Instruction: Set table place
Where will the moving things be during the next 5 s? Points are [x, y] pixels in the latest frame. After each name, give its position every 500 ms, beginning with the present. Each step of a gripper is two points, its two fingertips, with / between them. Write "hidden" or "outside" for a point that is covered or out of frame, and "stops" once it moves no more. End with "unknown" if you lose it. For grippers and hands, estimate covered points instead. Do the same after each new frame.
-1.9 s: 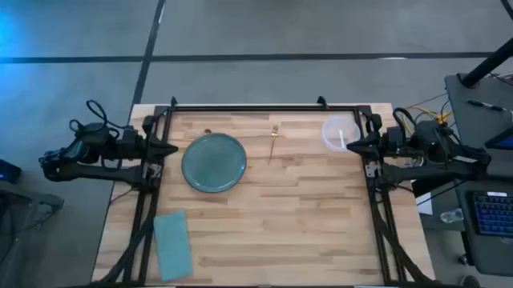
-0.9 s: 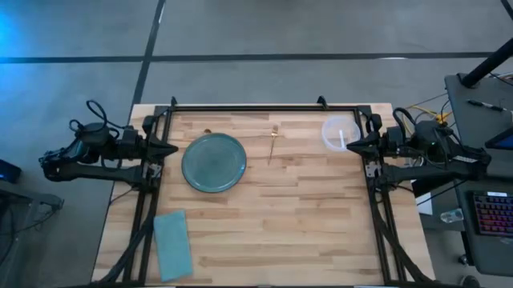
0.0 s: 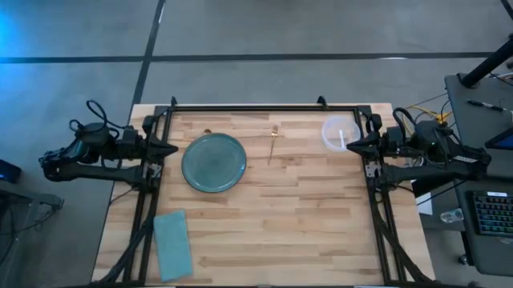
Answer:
robot's left gripper: [186, 150]/[186, 150] [186, 150]/[186, 150] [186, 150]/[186, 150] [186, 150]/[186, 150] [186, 150]/[186, 150] [186, 150]/[186, 150] [185, 146]/[185, 146] [155, 121]/[155, 121] [152, 115]/[152, 115] [171, 116]/[171, 116] [202, 116]/[202, 116]
robot's right gripper: [347, 147]/[347, 146] [347, 147]/[347, 146] [347, 147]/[347, 146] [347, 147]/[347, 146] [347, 147]/[347, 146] [347, 147]/[347, 146] [329, 123]/[329, 122] [314, 118]/[314, 118] [321, 112]/[321, 112] [323, 104]/[323, 104] [322, 103]/[322, 103]

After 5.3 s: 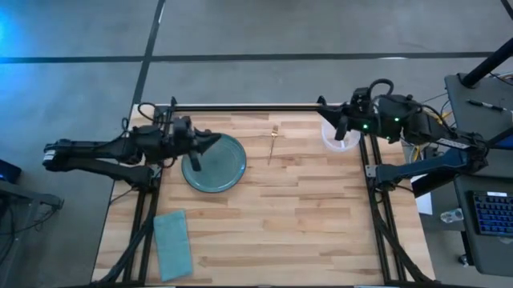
teal plate: [214, 162] [214, 162] [214, 162] [214, 162] [214, 162] [214, 162] [214, 162] [221, 168] [238, 182] [244, 186] [244, 186]
robot's left gripper: [219, 133]/[219, 133] [226, 140]/[226, 140] [223, 142]/[223, 142] [201, 139]/[201, 139] [195, 139]/[195, 139] [193, 138]/[193, 138] [192, 140]/[192, 140] [199, 145]/[199, 145] [218, 159]/[218, 159] [233, 170]/[233, 170] [229, 149]/[229, 149]
robot's right gripper: [317, 110]/[317, 109] [333, 123]/[334, 122] [331, 127]/[338, 122] [304, 134]/[310, 130] [305, 134]/[309, 131] [303, 137]/[307, 134] [303, 136]/[306, 134] [303, 136]/[305, 134] [304, 135]/[306, 133] [308, 138]/[310, 137] [307, 138]/[309, 137]

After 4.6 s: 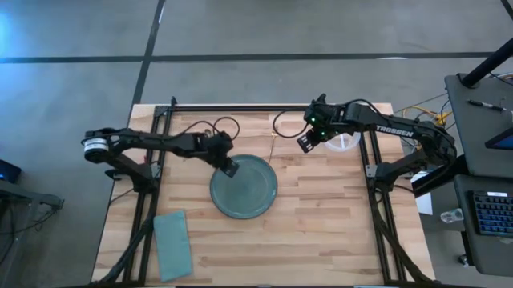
teal plate: [244, 186] [244, 186] [248, 194] [253, 201] [253, 202] [253, 202] [253, 202] [253, 202] [253, 202] [253, 202] [257, 203]
clear plastic bowl: [341, 133] [341, 133] [341, 133] [341, 133] [341, 133] [342, 132] [342, 132] [332, 139] [312, 147] [293, 154] [283, 164]
robot's left gripper: [234, 166]/[234, 166] [229, 151]/[229, 151] [239, 162]/[239, 162] [248, 170]/[248, 170] [252, 161]/[252, 161] [250, 154]/[250, 154] [250, 154]/[250, 154] [246, 156]/[246, 156] [223, 171]/[223, 171] [215, 192]/[215, 192] [223, 203]/[223, 203]
robot's right gripper: [308, 139]/[310, 137] [307, 138]/[309, 137] [307, 139]/[309, 138] [309, 143]/[311, 142] [327, 147]/[332, 144] [327, 146]/[334, 141] [329, 148]/[335, 143] [326, 155]/[327, 155] [301, 164]/[301, 163] [285, 173]/[285, 172] [284, 184]/[284, 183]

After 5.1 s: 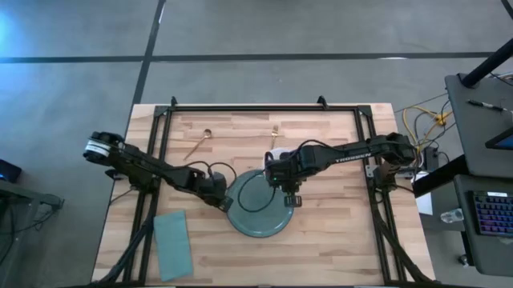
teal plate: [259, 203] [268, 203] stops
clear plastic bowl: [282, 166] [281, 181] [276, 194] stops
gold fork: [273, 144] [273, 144] [273, 144] [273, 144] [273, 144] [273, 144] [273, 144] [273, 144] [273, 144] [277, 142] [301, 155]
robot's left gripper: [226, 204]/[226, 204] [234, 202]/[234, 202] [232, 202]/[232, 202] [233, 193]/[233, 193] [228, 190]/[228, 190] [219, 181]/[219, 181] [210, 166]/[210, 166] [211, 165]/[211, 165] [211, 161]/[211, 161] stops
robot's right gripper: [284, 187]/[284, 186] [287, 200]/[287, 199] [280, 214]/[280, 213] [278, 217]/[277, 214] [271, 200]/[271, 193] [273, 143]/[277, 139] [271, 145]/[277, 143] [271, 138]/[276, 135] [272, 142]/[275, 140] [277, 140]/[277, 140] [298, 150]/[298, 150]

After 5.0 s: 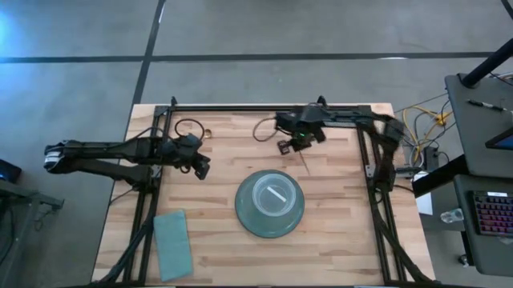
gold fork: [301, 155] [317, 179] [315, 190] [312, 201] stops
robot's left gripper: [210, 159]/[210, 159] [209, 155]/[209, 155] [210, 154]/[210, 154] [211, 159]/[211, 159] [213, 156]/[213, 156] [202, 144]/[202, 144] [205, 143]/[205, 143] [205, 145]/[205, 145] [198, 134]/[200, 137] [198, 133]/[201, 136] [196, 139]/[199, 141]
robot's right gripper: [298, 150]/[298, 150] [316, 173]/[316, 173] [315, 191]/[315, 191] [310, 194]/[310, 194] [305, 193]/[311, 193] [306, 166]/[313, 167] [309, 157]/[317, 157] [309, 157]/[317, 158] [310, 154]/[317, 154] stops

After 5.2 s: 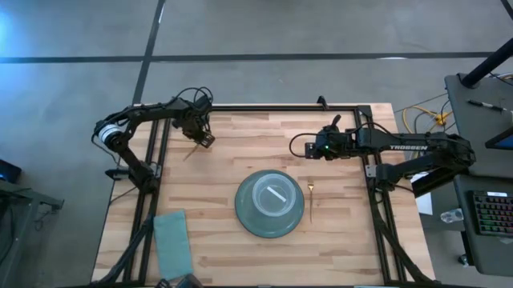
gold spoon: [199, 144] [199, 144] [199, 144] [199, 144] [208, 148] [219, 153] [231, 164] [246, 182] [258, 197] stops
robot's left gripper: [198, 140]/[201, 142] [202, 137]/[206, 139] [200, 140]/[204, 143] [201, 142]/[203, 144] [202, 142]/[202, 142] [212, 142]/[212, 142] [239, 160]/[239, 160] [253, 186]/[253, 186] [263, 196]/[263, 196] stops
robot's right gripper: [310, 152]/[317, 152] [310, 152]/[317, 152] [310, 152]/[317, 152] [310, 152]/[317, 152] [310, 152]/[317, 152] [310, 153]/[317, 153] [296, 153]/[302, 153] [294, 171]/[299, 171] [291, 188]/[296, 187] [285, 195]/[290, 194] [278, 199]/[283, 197]

